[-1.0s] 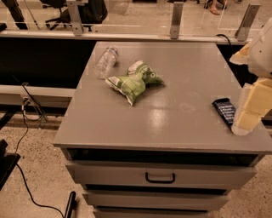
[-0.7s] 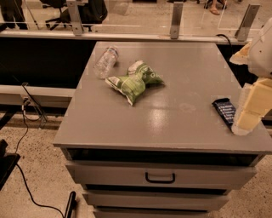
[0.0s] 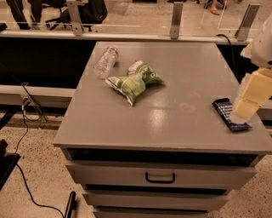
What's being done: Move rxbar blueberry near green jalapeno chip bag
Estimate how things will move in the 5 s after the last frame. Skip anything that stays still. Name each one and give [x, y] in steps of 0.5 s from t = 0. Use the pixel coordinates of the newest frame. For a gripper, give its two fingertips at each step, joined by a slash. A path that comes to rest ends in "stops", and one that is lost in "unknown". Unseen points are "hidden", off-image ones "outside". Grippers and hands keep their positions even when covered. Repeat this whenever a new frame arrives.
white robot gripper with yellow fingers: [236, 120]/[242, 54] [239, 112]/[262, 60] [240, 118]/[270, 77] [237, 122]/[268, 87] [235, 118]/[268, 84] [228, 113]/[262, 83] [221, 115]/[253, 86] [218, 121]/[249, 92] [214, 127]/[244, 98] [218, 121]/[236, 103] [222, 115]/[228, 108]

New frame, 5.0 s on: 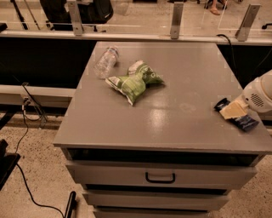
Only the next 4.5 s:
dark blue rxbar blueberry bar: [236, 115] [238, 114] [238, 112] [231, 99] [211, 91] [190, 87] [176, 87] [166, 93] [161, 100] [161, 100]
white robot gripper with yellow fingers: [222, 115]/[228, 108] [224, 114]/[229, 108] [225, 112]/[230, 106] [220, 98]/[224, 92] [200, 91]/[205, 85] [180, 89]/[184, 82] [166, 89]/[169, 82] [156, 96]/[160, 88] [151, 102]/[154, 94] [150, 109]/[159, 82]

